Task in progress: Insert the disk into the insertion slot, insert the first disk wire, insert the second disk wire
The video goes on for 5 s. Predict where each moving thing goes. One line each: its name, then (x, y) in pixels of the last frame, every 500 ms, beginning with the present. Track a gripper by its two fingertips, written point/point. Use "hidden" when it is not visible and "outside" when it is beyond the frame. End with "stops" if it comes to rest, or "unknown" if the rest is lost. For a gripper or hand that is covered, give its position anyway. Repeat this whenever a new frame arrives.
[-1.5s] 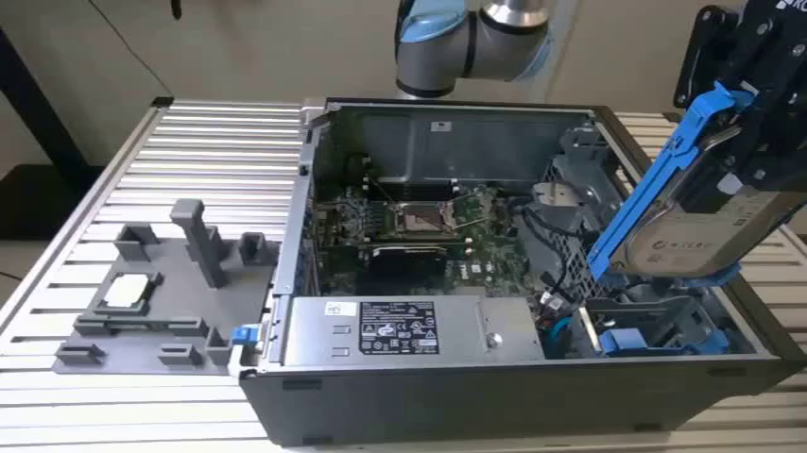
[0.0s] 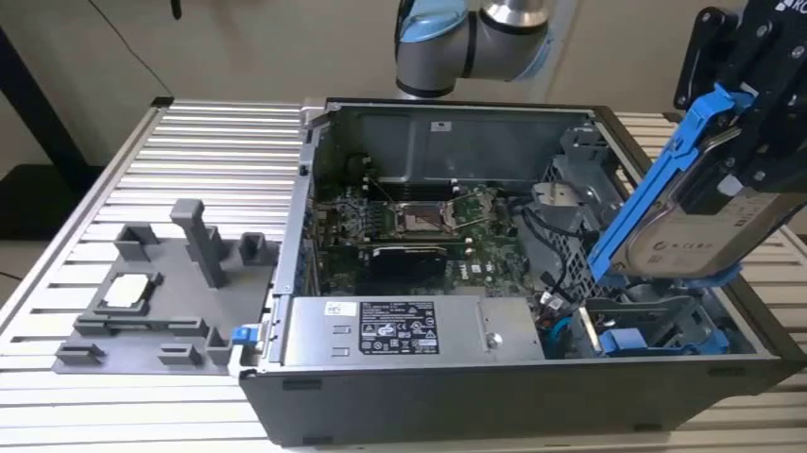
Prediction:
hard disk in blue caddy: (714, 203) (709, 209) (704, 216) (700, 223) (698, 229) (695, 235) (693, 242) (691, 248) (690, 252) (690, 257) (688, 260)
gripper: (677, 186)/(696, 210) (677, 190)/(696, 214) (673, 196)/(691, 220) (668, 203)/(685, 227) (664, 210)/(682, 234) (665, 216)/(683, 239) (667, 221)/(684, 245) (666, 227)/(683, 250) (665, 231)/(682, 254) (666, 235)/(683, 258) (667, 238)/(683, 261)

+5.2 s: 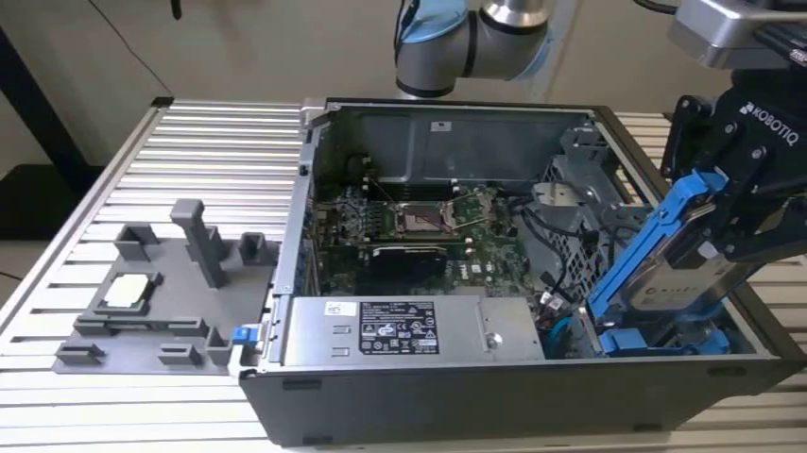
hard disk in blue caddy: (687, 262) (685, 265) (682, 269) (677, 274) (672, 280) (667, 287) (661, 293) (659, 296) stops
gripper: (667, 240)/(683, 263) (665, 244)/(681, 267) (664, 248)/(680, 271) (661, 253)/(677, 276) (656, 260)/(671, 283) (651, 267)/(665, 289) (646, 273)/(660, 296) (642, 277)/(656, 300) stops

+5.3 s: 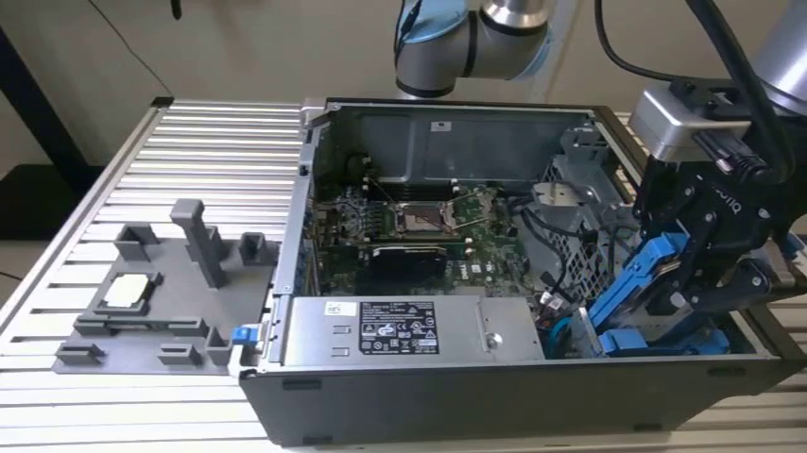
hard disk in blue caddy: (658, 303) (657, 301) (657, 301) (656, 300) (656, 299) (649, 311) (642, 322) (636, 333) (632, 340) stops
gripper: (640, 273)/(659, 305) (639, 273)/(660, 306) (642, 279)/(655, 301) (640, 277)/(654, 299) (640, 276)/(652, 298) (639, 274)/(654, 300) (640, 270)/(657, 299) (647, 261)/(666, 291) (659, 259)/(678, 288) (667, 250)/(686, 279) (670, 243)/(688, 273)

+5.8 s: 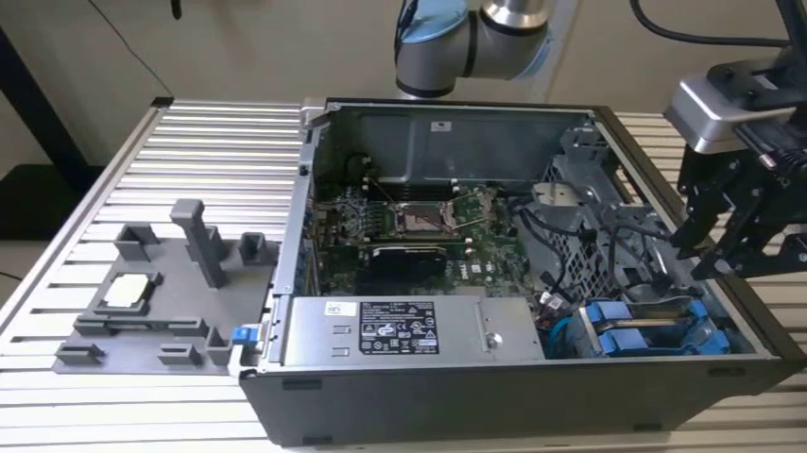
gripper: (685, 242)/(705, 271) (690, 240)/(711, 270) (688, 236)/(708, 265) (687, 234)/(708, 263) (684, 233)/(705, 261) (684, 232)/(704, 260) (684, 233)/(704, 261) (684, 234)/(704, 262) (685, 234)/(705, 262) (686, 236)/(703, 260) (691, 244)/(697, 253)

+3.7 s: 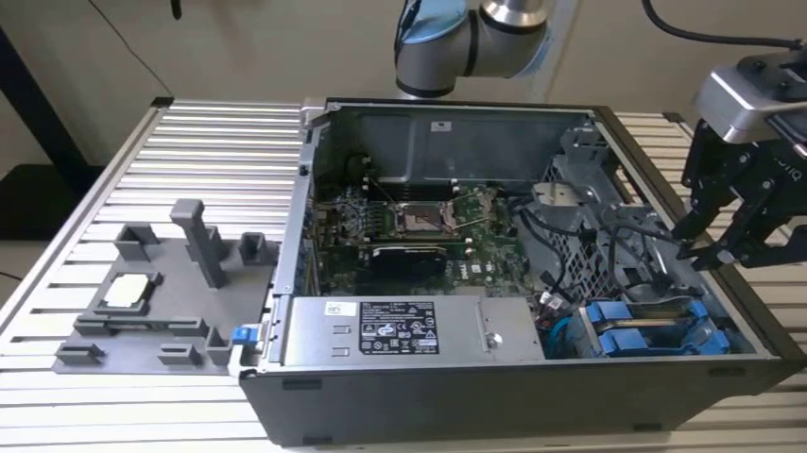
black disk wire: (634, 244) (635, 244) (636, 244) (637, 244) (638, 244) (638, 245) (641, 248) (646, 253) (648, 256) stops
gripper: (685, 234)/(705, 262) (685, 234)/(705, 262) (688, 239)/(701, 257) (691, 244)/(697, 253) (691, 244)/(697, 253) (691, 245)/(697, 253) (694, 252)/(700, 261) (702, 266)/(708, 275) (706, 275)/(713, 285) (708, 282)/(715, 291) (709, 288)/(715, 298)

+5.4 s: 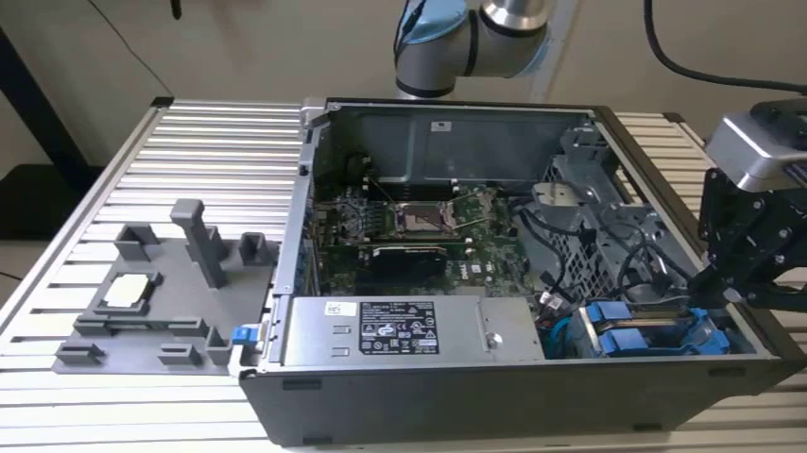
gripper: (704, 290)/(711, 299) (695, 288)/(701, 297) (686, 283)/(692, 292) (683, 284)/(689, 293) (680, 285)/(686, 294) (677, 286)/(683, 295) stops

